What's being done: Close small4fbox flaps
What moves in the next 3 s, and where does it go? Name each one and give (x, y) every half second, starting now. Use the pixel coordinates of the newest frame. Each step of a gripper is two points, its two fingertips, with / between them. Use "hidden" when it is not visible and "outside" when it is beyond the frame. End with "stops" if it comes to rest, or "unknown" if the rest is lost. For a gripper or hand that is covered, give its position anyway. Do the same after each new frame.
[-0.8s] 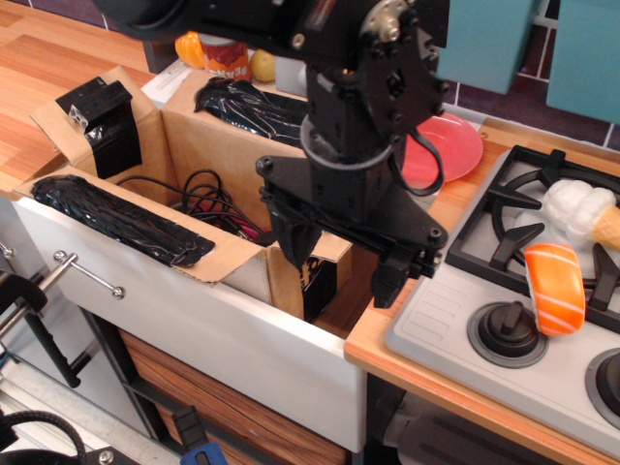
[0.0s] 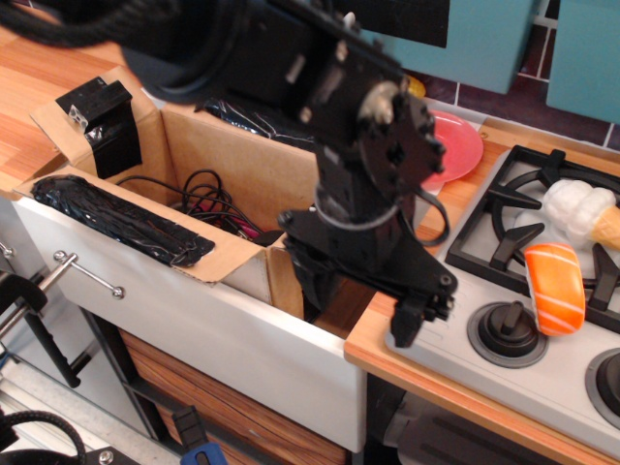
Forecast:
small cardboard box flap with taped metal bar: (329, 213) (329, 213) (329, 213) (326, 209) (307, 188) (285, 187) (277, 203)
black robot gripper: (319, 307)/(401, 345) (337, 291)/(415, 329) (356, 275)/(428, 313) (361, 253)/(428, 292) (312, 203)/(374, 249) (284, 188)/(338, 230) (272, 197)/(325, 235)

